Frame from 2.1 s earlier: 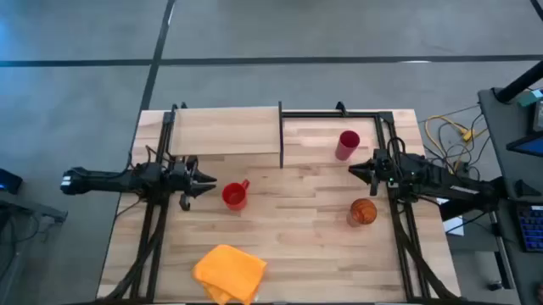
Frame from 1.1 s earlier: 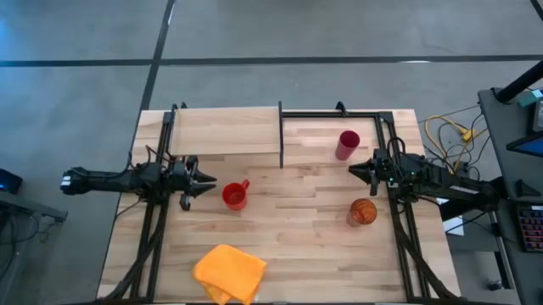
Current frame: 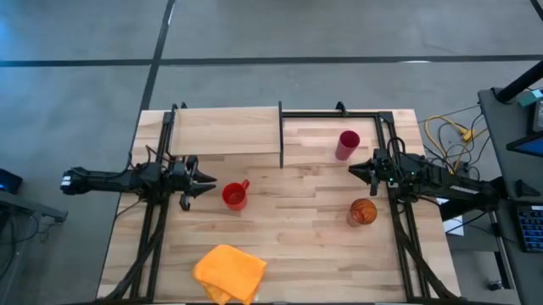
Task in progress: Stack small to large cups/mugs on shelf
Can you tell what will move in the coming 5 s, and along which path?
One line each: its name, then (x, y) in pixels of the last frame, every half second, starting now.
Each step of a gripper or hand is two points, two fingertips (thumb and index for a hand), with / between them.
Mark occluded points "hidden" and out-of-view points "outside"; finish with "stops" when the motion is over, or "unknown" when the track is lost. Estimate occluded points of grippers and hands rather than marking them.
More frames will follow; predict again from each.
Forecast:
robot's left gripper: (217, 182)/(216, 187) (217, 182)/(216, 187) (217, 182)/(216, 187) (217, 182)/(216, 187) (217, 182)/(216, 187) (211, 174)/(210, 179) (214, 143)/(212, 149) (228, 151)/(226, 156) (229, 177)/(230, 181) (232, 182)/(234, 187) (230, 186)/(233, 190)
robot's right gripper: (348, 169)/(349, 167) (348, 169)/(349, 167) (348, 169)/(349, 167) (349, 167)/(350, 164) (349, 164)/(350, 161) (364, 158)/(363, 155) (371, 133)/(370, 129) (378, 117)/(377, 114) (384, 112)/(383, 108) (374, 121)/(373, 118) (358, 128)/(358, 125)

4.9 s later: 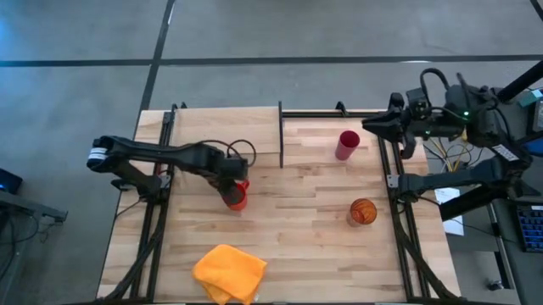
red mug: (235, 196) (235, 196) (235, 196) (235, 196) (233, 197) (224, 179) (211, 146) (200, 120) (199, 123) (198, 128) (197, 130)
robot's left gripper: (230, 184)/(232, 188) (230, 183)/(232, 187) (228, 182)/(231, 186) (228, 184)/(230, 188) (229, 190)/(229, 190) (218, 172)/(218, 172) (201, 127)/(201, 127) (188, 114)/(188, 114) (188, 114)/(188, 114) (188, 122)/(188, 122) (185, 123)/(186, 123)
robot's right gripper: (361, 126)/(361, 123) (353, 133)/(353, 130) (353, 133)/(353, 130) (353, 133)/(353, 130) (353, 133)/(353, 130) (353, 133)/(353, 130) (347, 135)/(347, 132) (342, 136)/(342, 133) stops

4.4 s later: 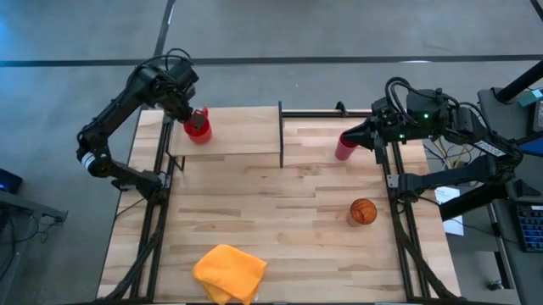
orange translucent tumbler: (361, 213) (361, 213) (361, 213) (361, 213) (361, 213) (361, 213) (361, 213) (361, 213) (361, 213) (357, 211) (349, 208)
robot's left gripper: (188, 120)/(188, 120) (186, 123)/(186, 123) (183, 119)/(187, 122) (190, 109)/(194, 111) (245, 107)/(246, 112) (261, 117)/(262, 122) stops
robot's right gripper: (343, 137)/(343, 135) (343, 137)/(343, 135) (343, 137)/(343, 135) (343, 137)/(343, 135) (340, 135)/(341, 132) (349, 156)/(350, 153) (364, 185)/(366, 183) (372, 201)/(374, 199) (369, 204)/(371, 201) (367, 201)/(369, 199) (363, 202)/(364, 200)

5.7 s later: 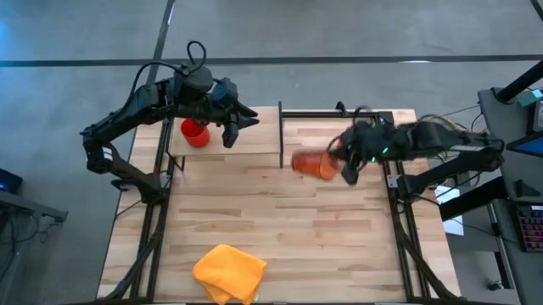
orange translucent tumbler: (315, 164) (289, 133) (268, 129) (260, 130) (262, 129) (264, 129) (266, 130) (268, 131) (266, 131) (263, 131) (260, 131)
robot's left gripper: (255, 114)/(256, 119) (235, 114)/(238, 119) (220, 115)/(224, 119) (234, 125)/(238, 129) (240, 129)/(243, 132) (244, 130)/(248, 134) (251, 130)/(255, 134) (247, 126)/(250, 129) (233, 121)/(233, 122) (225, 117)/(225, 117) (227, 119)/(227, 119)
robot's right gripper: (329, 152)/(329, 152) (299, 120)/(299, 120) (271, 119)/(271, 119) (268, 120)/(268, 120) (269, 119)/(269, 119) (268, 120)/(268, 119) (266, 118)/(268, 115) (266, 112)/(268, 109) (293, 119)/(293, 119) (283, 130)/(283, 130) (274, 132)/(274, 132)

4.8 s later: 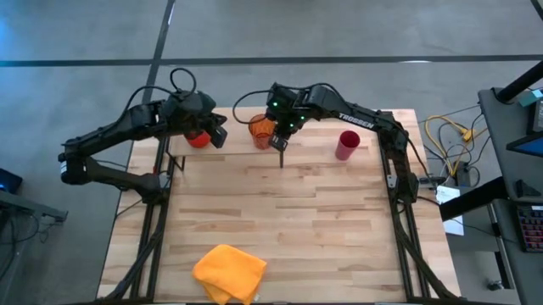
orange translucent tumbler: (262, 131) (258, 130) (254, 128) (245, 125) (240, 124) (235, 124) stops
robot's right gripper: (276, 134)/(276, 134) (280, 137)/(280, 137) (266, 134)/(266, 134) (261, 133)/(261, 133) (259, 126)/(259, 126) (247, 122)/(247, 122) (276, 128)/(276, 128) (315, 134)/(315, 134) (326, 145)/(326, 145) (332, 143)/(333, 143) (339, 124)/(340, 124)

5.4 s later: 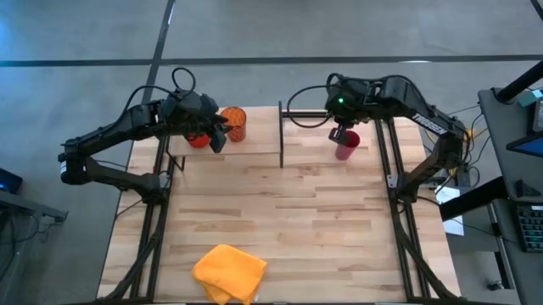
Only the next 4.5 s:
human hand: outside outside outside outside outside (56, 159)/(62, 167) (90, 116)/(96, 120) (137, 43)/(144, 42) outside outside
robot's right gripper: (336, 116)/(336, 116) (336, 108)/(336, 108) (337, 106)/(337, 106) (335, 111)/(337, 105) (334, 111)/(337, 105) (338, 110)/(341, 105) (343, 135)/(346, 131) (349, 143)/(351, 140) (344, 142)/(346, 140) (344, 147)/(346, 144)

